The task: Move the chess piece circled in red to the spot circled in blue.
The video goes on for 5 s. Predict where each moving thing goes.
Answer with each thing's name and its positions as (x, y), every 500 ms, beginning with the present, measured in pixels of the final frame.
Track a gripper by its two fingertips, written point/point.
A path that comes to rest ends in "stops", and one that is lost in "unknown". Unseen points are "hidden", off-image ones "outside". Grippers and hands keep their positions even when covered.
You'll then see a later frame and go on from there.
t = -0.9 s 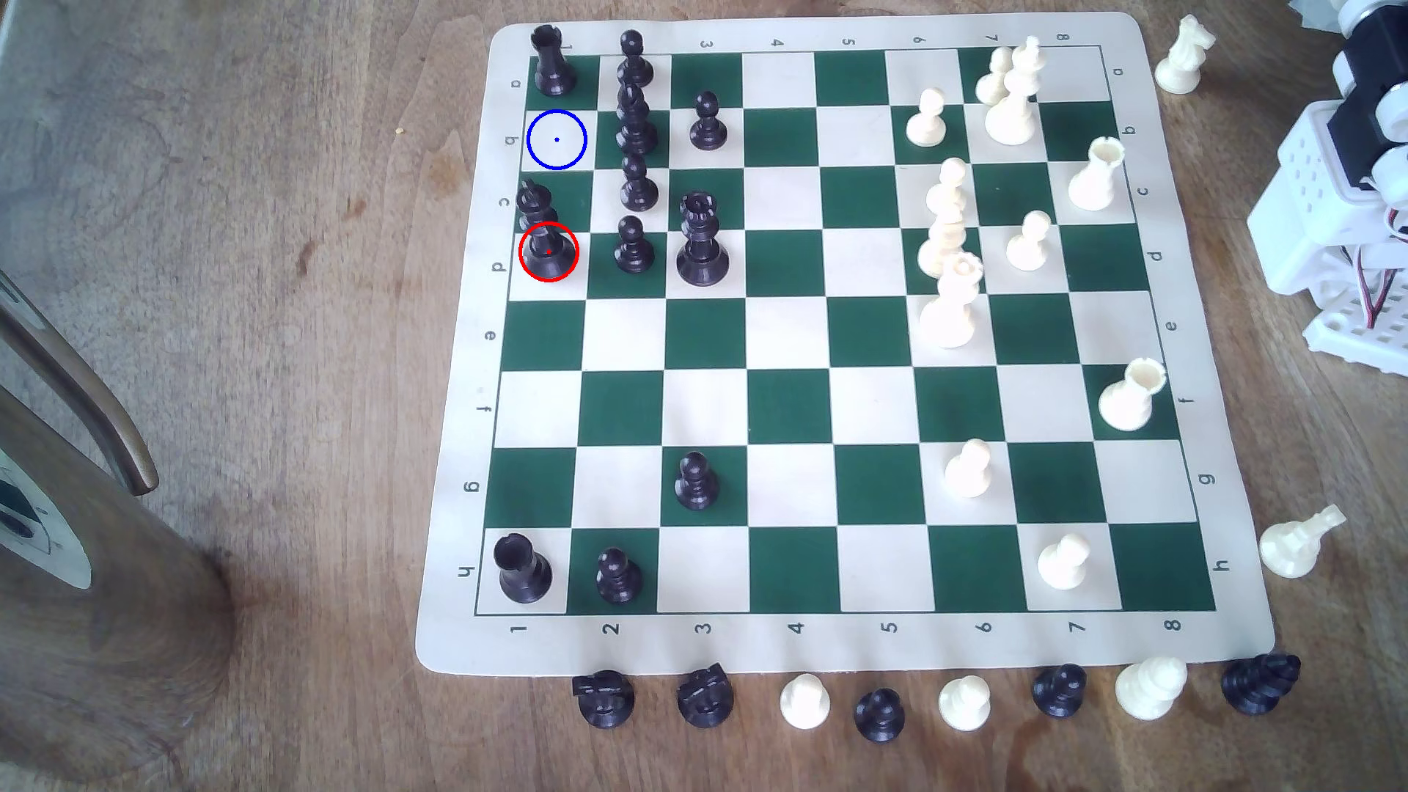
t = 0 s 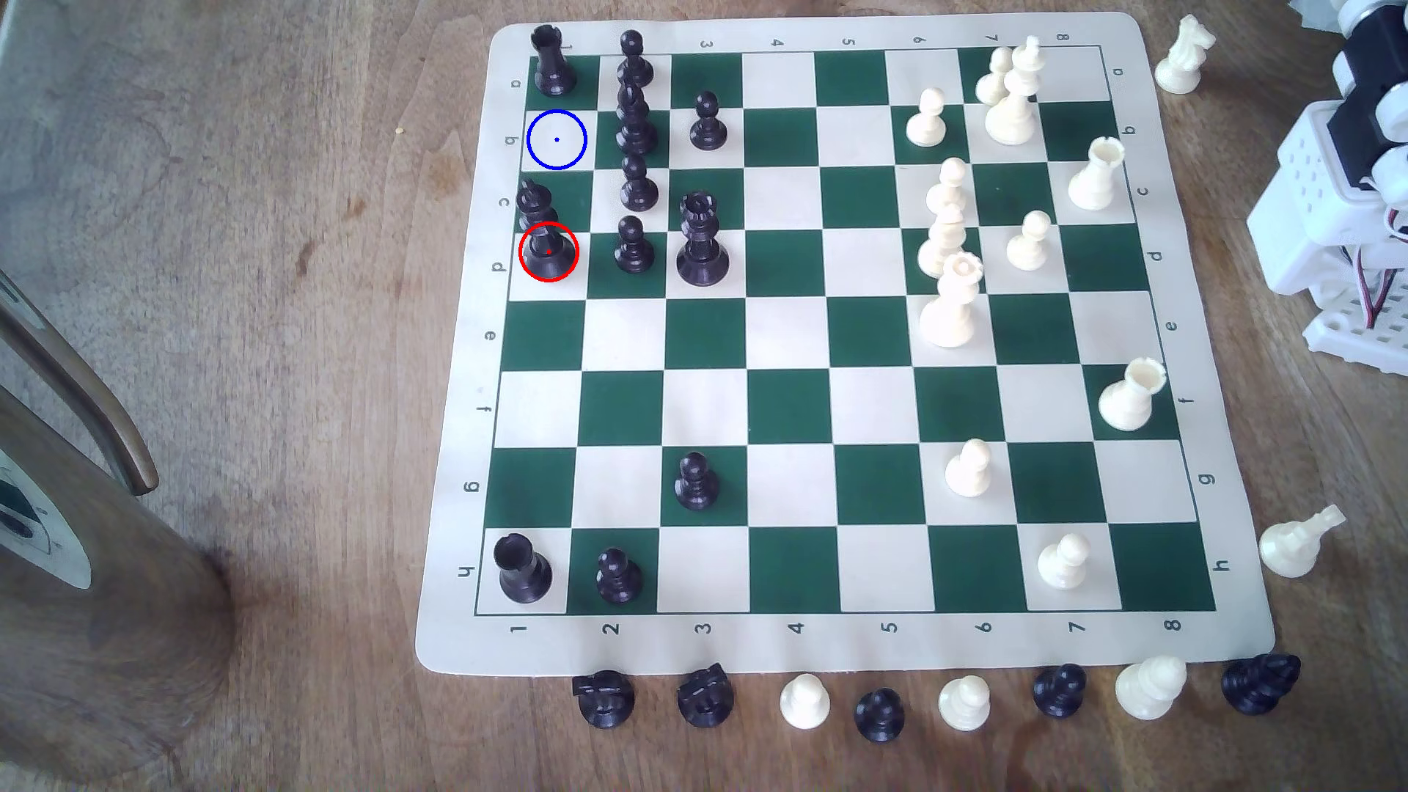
black chess king: (543, 231) (543, 231) (543, 231) (543, 231) (543, 231) (543, 231) (543, 231) (543, 231) (543, 231) (521, 181) (503, 62)
gripper: outside outside (800, 154)/(797, 140) (579, 130)/(582, 101) (534, 180)/(541, 151) (509, 179)/(518, 151) (513, 192)/(523, 162) (516, 229)/(525, 198) (518, 224)/(521, 213) (481, 169)/(485, 158) (484, 12)/(488, 1)

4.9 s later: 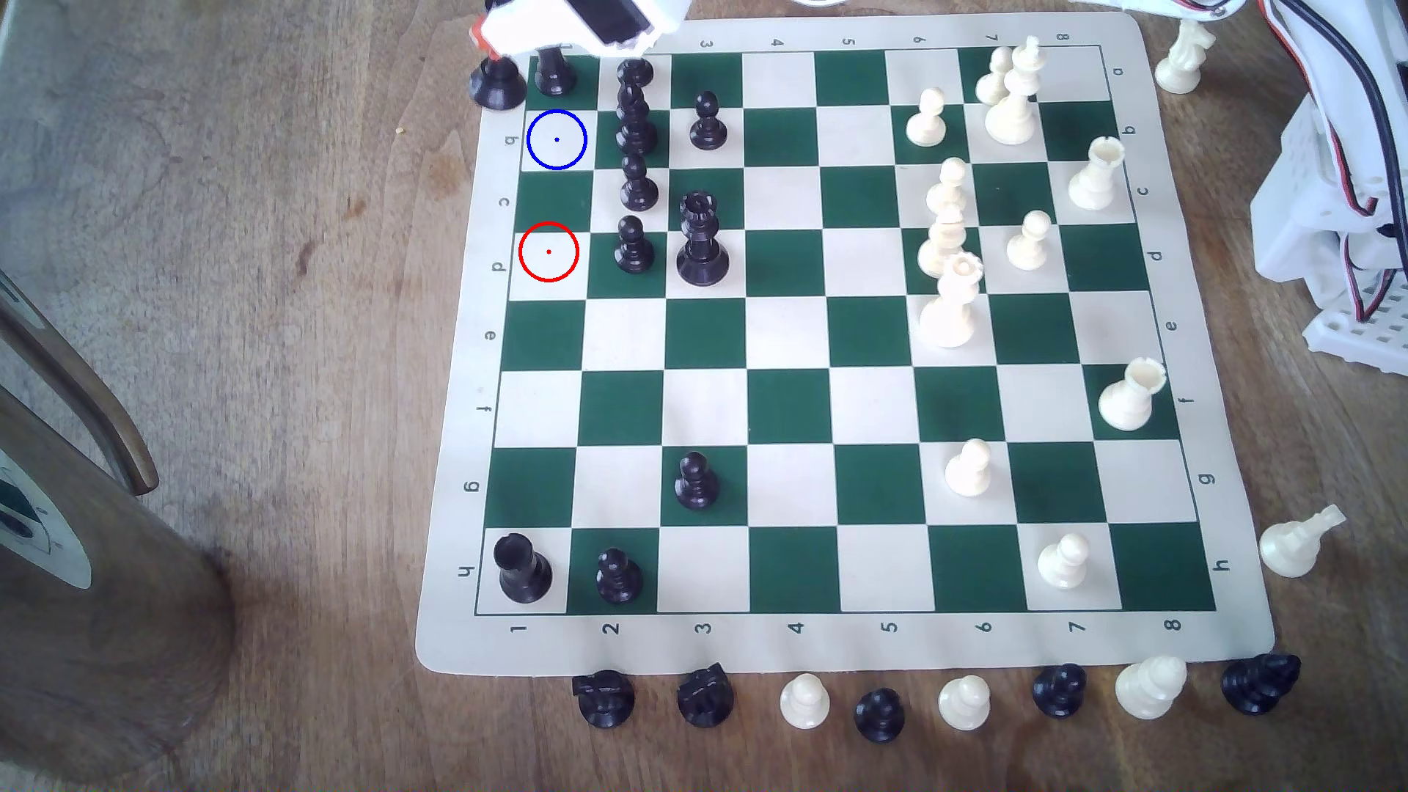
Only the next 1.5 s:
black chess king: (493, 62) (543, 64) (549, 91) (554, 112)
gripper: (475, 38)/(479, 27) (520, 44)/(524, 33) (536, 93)/(540, 83) (525, 93)/(540, 56)

